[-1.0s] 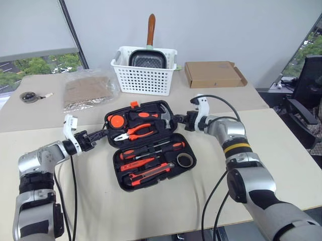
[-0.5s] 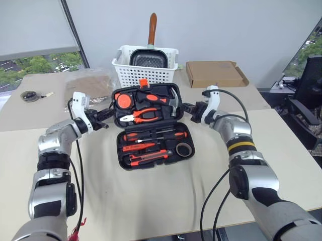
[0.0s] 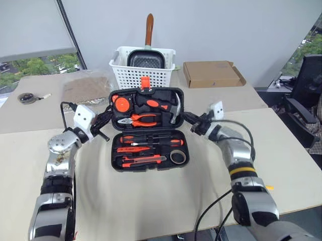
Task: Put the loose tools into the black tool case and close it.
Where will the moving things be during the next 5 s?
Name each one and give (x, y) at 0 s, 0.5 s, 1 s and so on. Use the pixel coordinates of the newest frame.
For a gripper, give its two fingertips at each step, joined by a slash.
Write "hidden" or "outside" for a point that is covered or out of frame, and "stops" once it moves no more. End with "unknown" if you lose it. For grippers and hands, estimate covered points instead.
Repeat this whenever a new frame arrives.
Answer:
black tool case: (148, 130) (147, 136) (150, 150) (154, 144) (145, 131) stops
left gripper: (112, 111)/(113, 113) (107, 123)/(110, 125) (98, 150)/(110, 170) (72, 121)/(93, 131) (134, 90)/(146, 107) (154, 119)/(164, 128) (155, 119)/(166, 129) (154, 119)/(164, 128) (153, 118)/(162, 127) (151, 117)/(160, 126) (150, 116)/(158, 126)
right gripper: (183, 113)/(182, 115) (184, 122)/(183, 124) (199, 147)/(194, 161) (183, 159)/(179, 172) (178, 127)/(170, 134) (179, 143)/(171, 152) (174, 142)/(162, 154) (170, 141)/(162, 149) (169, 140)/(163, 145) (168, 139)/(164, 142) (167, 138)/(165, 139)

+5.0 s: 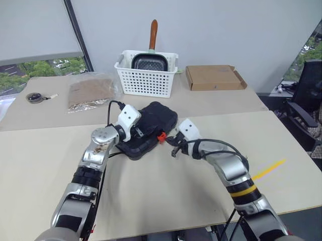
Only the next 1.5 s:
left gripper: (150, 116)/(158, 126) (137, 121)/(147, 131) (120, 128)/(133, 138) (104, 134)/(119, 146)
right gripper: (167, 138)/(165, 139) (176, 135)/(171, 141) (187, 134)/(180, 143) (198, 132)/(188, 146)

